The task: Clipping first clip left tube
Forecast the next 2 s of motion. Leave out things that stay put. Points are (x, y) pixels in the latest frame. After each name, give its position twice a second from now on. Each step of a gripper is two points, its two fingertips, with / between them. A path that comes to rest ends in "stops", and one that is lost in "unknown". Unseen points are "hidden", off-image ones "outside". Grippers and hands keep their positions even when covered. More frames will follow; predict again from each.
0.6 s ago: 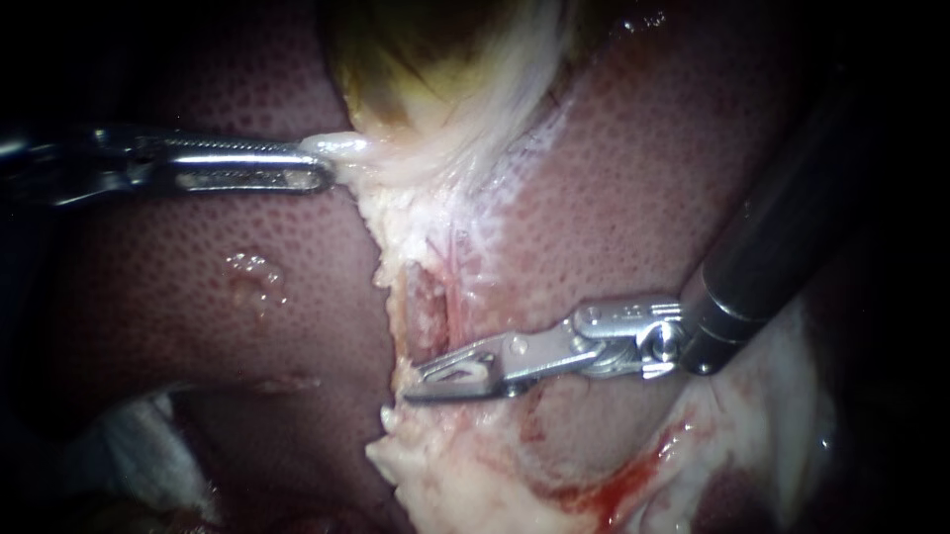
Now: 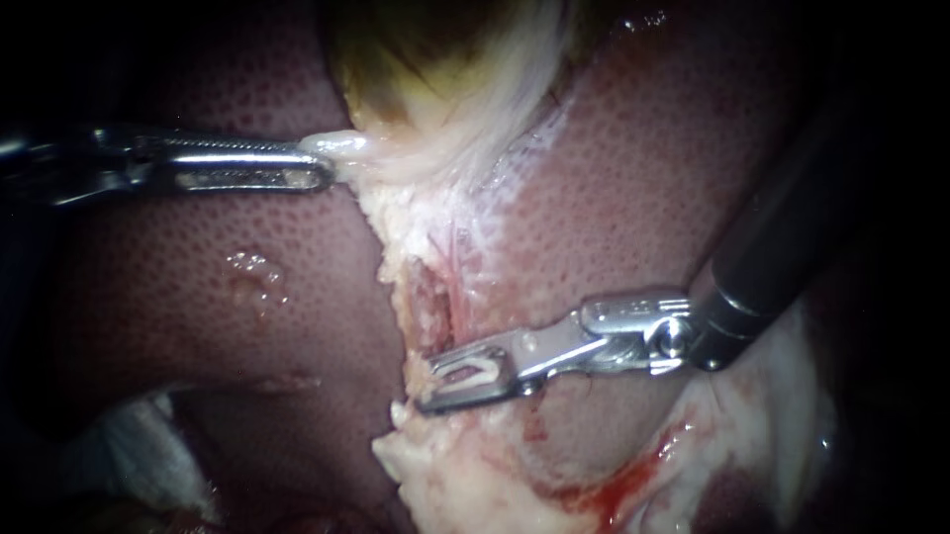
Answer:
white surgical clip: (466, 374) (479, 355) (435, 386) (422, 398) (407, 398)
right gripper: (419, 406)/(427, 365) (439, 398)/(435, 337) (390, 432)/(384, 363) (377, 441)/(373, 378) (359, 411)/(361, 393)

